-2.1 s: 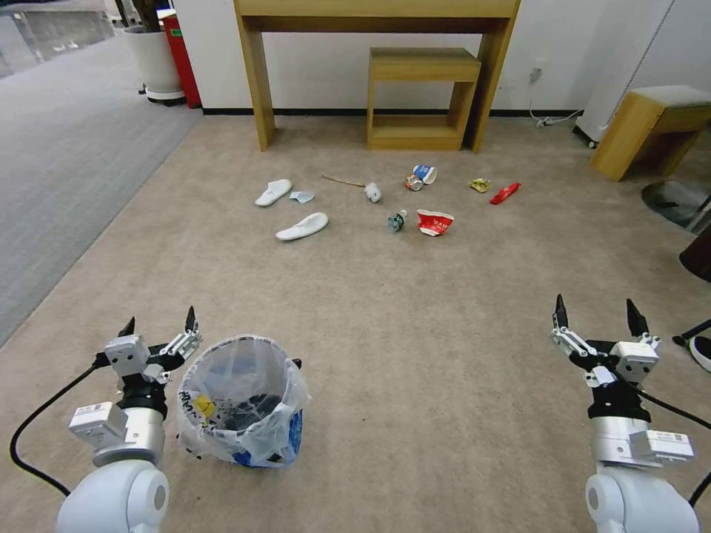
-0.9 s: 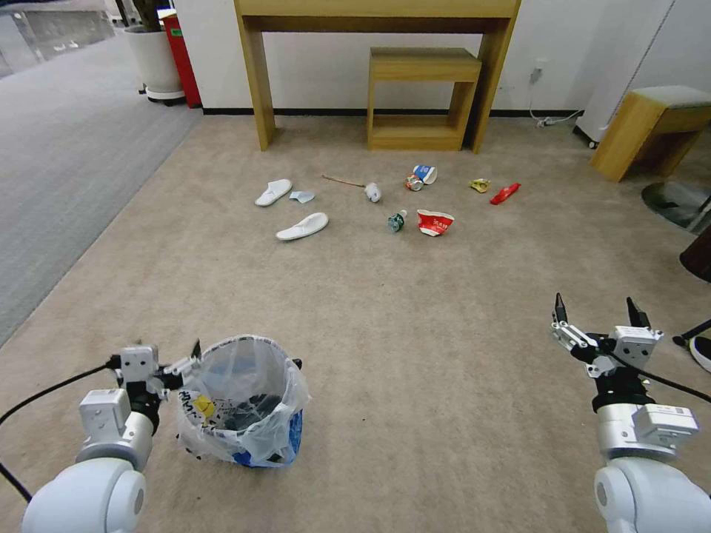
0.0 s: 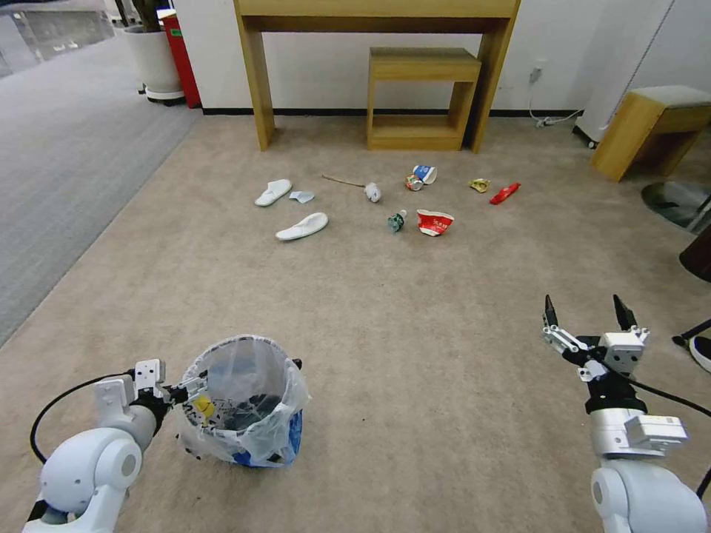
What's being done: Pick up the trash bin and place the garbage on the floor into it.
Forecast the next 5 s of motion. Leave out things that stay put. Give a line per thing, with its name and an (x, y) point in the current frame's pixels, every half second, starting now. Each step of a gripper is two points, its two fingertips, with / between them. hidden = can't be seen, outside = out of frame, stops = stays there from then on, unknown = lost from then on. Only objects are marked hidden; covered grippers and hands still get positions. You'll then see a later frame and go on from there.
trash bin with plastic liner: (243, 402) (243, 402) (242, 405) (240, 407) (237, 409) (220, 394) (195, 369) (190, 363) (186, 359) (190, 359) (194, 358)
white slipper: (303, 227) (303, 227) (303, 227) (303, 227) (303, 227) (303, 227) (303, 227) (303, 227) (303, 230) (301, 245) (310, 273)
light blue face mask: (302, 197) (302, 197) (302, 197) (302, 197) (302, 197) (302, 197) (302, 197) (302, 197) (302, 199) (300, 211) (308, 232)
robot's left gripper: (159, 384)/(208, 376) (166, 404)/(213, 393) (174, 409)/(216, 399) (182, 412)/(199, 408) (188, 409)/(188, 409) (180, 376)/(180, 376) (113, 370)/(113, 370) (119, 368)/(119, 367) (123, 366)/(123, 366) (128, 365)/(129, 365) (133, 363)/(133, 362)
robot's right gripper: (614, 299)/(546, 299) (602, 300)/(537, 302) (598, 299)/(533, 303) (598, 297)/(532, 301) (608, 293)/(540, 297) (631, 294)/(559, 293) stops

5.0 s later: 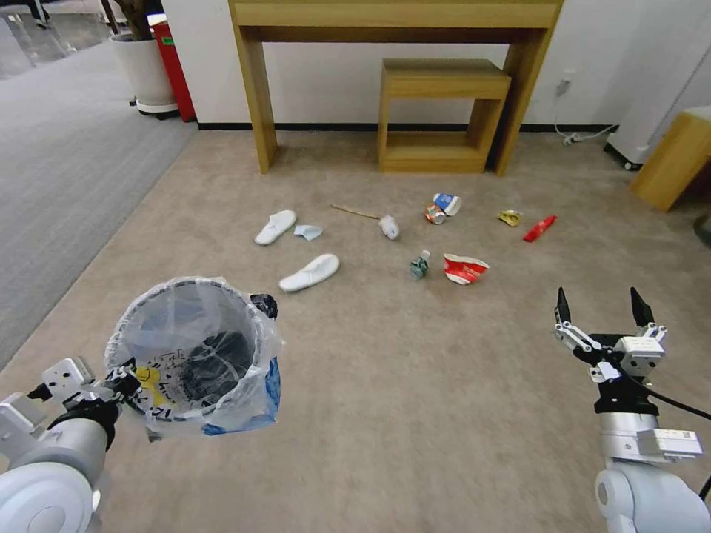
white slipper: (310, 273) (351, 301) (392, 328) (427, 364) (438, 430) (446, 466) stops
light blue face mask: (308, 232) (343, 252) (378, 272) (407, 297) (413, 340) (418, 365) stops
robot's right gripper: (634, 292)/(561, 292) (634, 292)/(561, 292) (636, 292)/(562, 291) (634, 291)/(561, 291) (632, 293)/(560, 292) (628, 297)/(557, 295) (594, 323)/(533, 317) (507, 380)/(465, 364) (487, 399)/(450, 379) (489, 402)/(451, 381) (488, 431)/(448, 411)

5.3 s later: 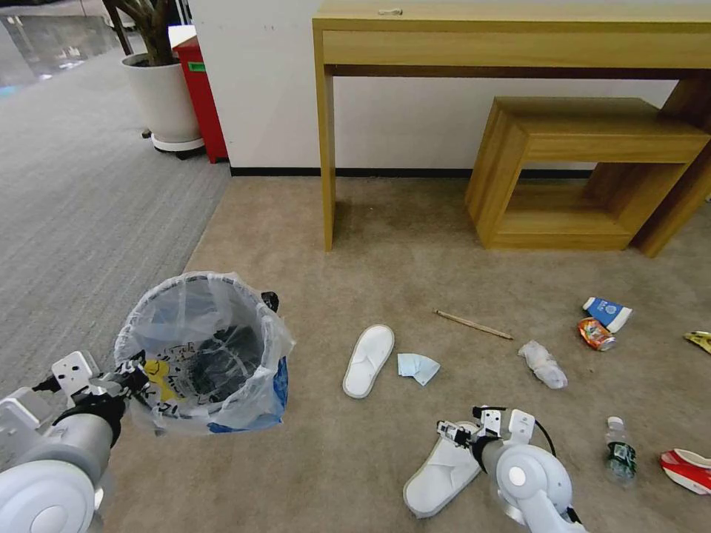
trash bin with plastic liner: (203, 354) (204, 355) (204, 355) (204, 355) (205, 355) (210, 359) (233, 378) (255, 397) (280, 419) (301, 436) (315, 439)
white slipper: (447, 469) (447, 469) (447, 469) (447, 469) (447, 469) (445, 457) (431, 397) (418, 337) (389, 307) (360, 309) (348, 328)
robot's left gripper: (143, 355)/(143, 355) (144, 357)/(145, 357) (144, 357)/(144, 357) (144, 357)/(145, 357) (143, 357)/(144, 357) (144, 357)/(145, 357) (153, 359)/(154, 358) (191, 374)/(192, 374) (234, 403)/(235, 402) (255, 417)/(255, 417) (267, 419)/(268, 419)
robot's right gripper: (480, 441)/(440, 423) (487, 442)/(446, 424) (486, 453)/(446, 436) (480, 459)/(449, 448) (466, 455)/(457, 452) (465, 452)/(465, 451) (468, 382)/(467, 382) (446, 310)/(446, 311) (408, 304)/(408, 304) (374, 295)/(374, 296) (352, 326)/(351, 326)

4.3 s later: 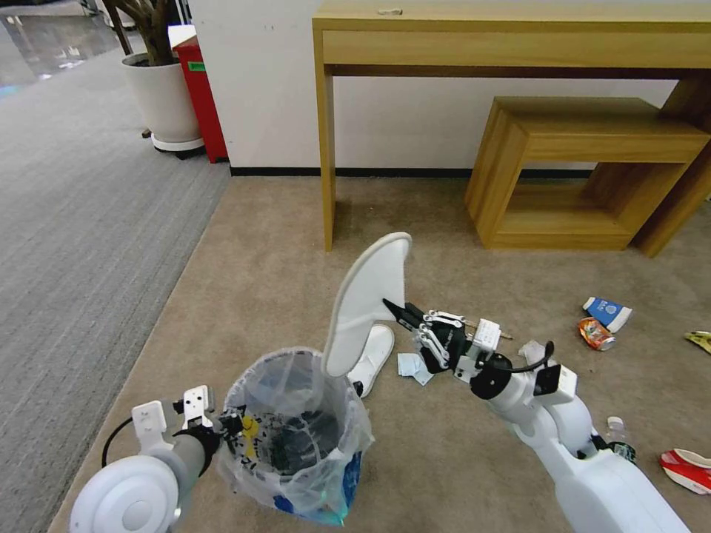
trash bin with plastic liner: (295, 434) (309, 438) (323, 441) (325, 438) (311, 424) (297, 411) (245, 389) (208, 376) (210, 377) stops
white slipper: (366, 301) (353, 321) (340, 340) (325, 359) (306, 377) (287, 395) (234, 390) (197, 381) (199, 381) stops
light blue face mask: (418, 368) hidden hidden hidden hidden (418, 368) (418, 368) (418, 368) (419, 374) (422, 388) (424, 403)
robot's left gripper: (245, 412)/(246, 411) (262, 420)/(263, 420) (272, 414)/(273, 414) (280, 415)/(281, 415) (283, 415)/(283, 415) (270, 404)/(270, 404) (184, 374)/(184, 373) (150, 374)/(150, 374) stops
robot's right gripper: (385, 302)/(385, 302) (361, 312)/(361, 312) (347, 343)/(347, 343) (351, 350)/(351, 351) (355, 337)/(347, 368) (385, 297)/(362, 350) (507, 265)/(459, 273) (548, 284)/(495, 284) (549, 296)/(497, 295) (546, 293)/(495, 294) (505, 314)/(459, 325)

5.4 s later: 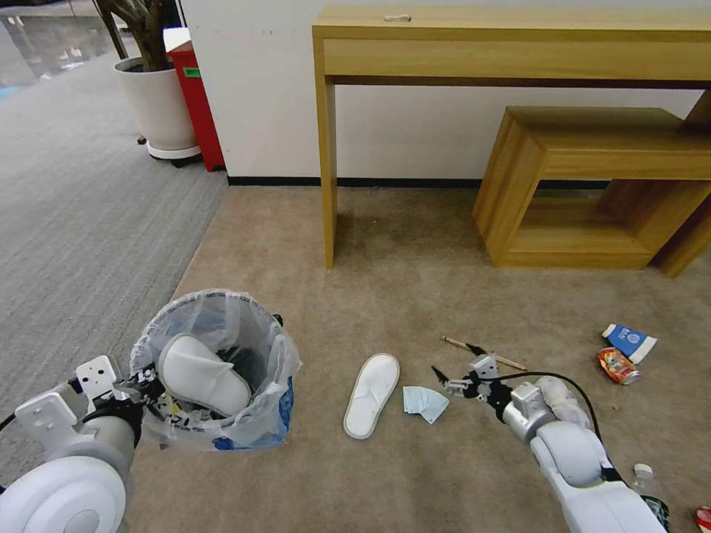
trash bin with plastic liner: (214, 371) (217, 368) (218, 369) (219, 370) (220, 369) (222, 369) (223, 369) (226, 369) (227, 370) (249, 377) (272, 385)
white slipper: (203, 375) (204, 372) (206, 373) (208, 373) (210, 373) (212, 373) (214, 373) (217, 373) (218, 373) (240, 379) (261, 386)
light blue face mask: (424, 403) (424, 403) (424, 403) (424, 403) (425, 402) (426, 402) (427, 401) (428, 401) (439, 375) (421, 344) (404, 313)
robot's left gripper: (153, 367)/(153, 367) (154, 365)/(154, 365) (155, 366)/(156, 366) (156, 366)/(156, 366) (160, 366)/(161, 366) (161, 366)/(162, 366) (163, 365)/(164, 365) (165, 366)/(166, 366) (166, 366)/(166, 366) (166, 369)/(167, 368) (181, 370)/(181, 370)
robot's right gripper: (465, 348)/(432, 371) (452, 373)/(426, 400) (460, 390)/(435, 417) (453, 386)/(429, 412) (449, 390)/(426, 417) (441, 395)/(427, 411) (437, 402)/(435, 404) (442, 401)/(441, 401) (450, 373)/(450, 373) (457, 345)/(457, 345) (454, 298)/(454, 298)

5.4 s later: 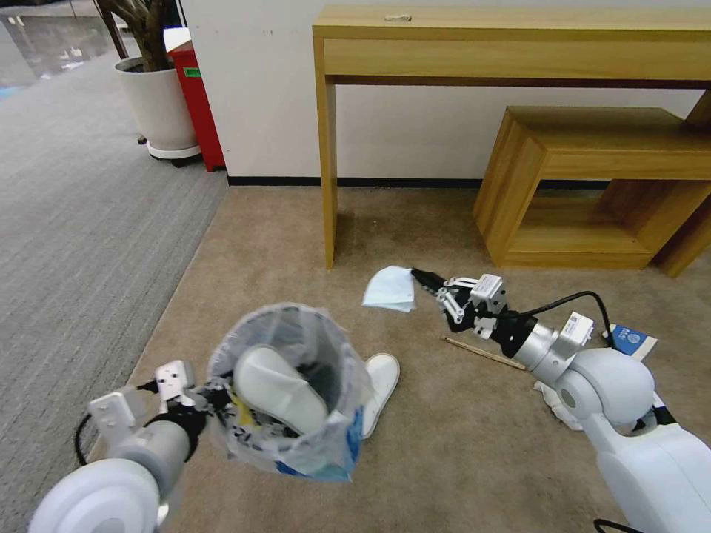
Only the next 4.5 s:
trash bin with plastic liner: (290, 391) (322, 408) (341, 417) (339, 410) (335, 409) (308, 398) (281, 386) (228, 373) (205, 368) (206, 367)
white slipper: (279, 391) (309, 402) (328, 408) (327, 404) (321, 403) (296, 394) (270, 386) (216, 376) (194, 373) (195, 371)
light blue face mask: (390, 289) (341, 314) (309, 338) (318, 353) (325, 365) (308, 386) (291, 408) (243, 401) (225, 398) (226, 397)
robot's left gripper: (239, 377)/(239, 377) (280, 389)/(280, 389) (286, 384)/(286, 384) (283, 380)/(284, 380) (283, 379)/(284, 379) (282, 375)/(283, 375) (273, 371)/(274, 371) (177, 365)/(177, 365) (145, 366)/(145, 366) (145, 363)/(145, 363)
robot's right gripper: (405, 276)/(405, 276) (342, 299)/(342, 300) (322, 323)/(322, 323) (334, 332)/(334, 332) (341, 324)/(337, 342) (361, 304)/(347, 355) (376, 293)/(358, 350) (447, 275)/(407, 295) (447, 306)/(408, 323) (447, 313)/(408, 328)

